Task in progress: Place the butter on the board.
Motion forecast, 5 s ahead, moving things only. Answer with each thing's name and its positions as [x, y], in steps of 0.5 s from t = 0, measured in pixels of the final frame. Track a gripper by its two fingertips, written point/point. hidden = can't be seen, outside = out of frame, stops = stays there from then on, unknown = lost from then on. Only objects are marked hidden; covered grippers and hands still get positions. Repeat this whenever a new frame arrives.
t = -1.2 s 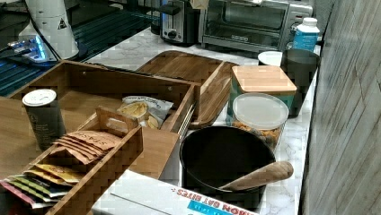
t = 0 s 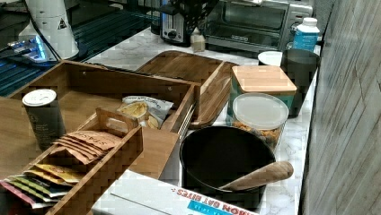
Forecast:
pale stick of butter: [197, 40] [187, 51] [180, 58] stops
black robot gripper: [189, 37]/[202, 36] [179, 51]/[193, 49] [173, 58]/[189, 55] [172, 54]/[194, 51] [171, 50]/[199, 47] stops

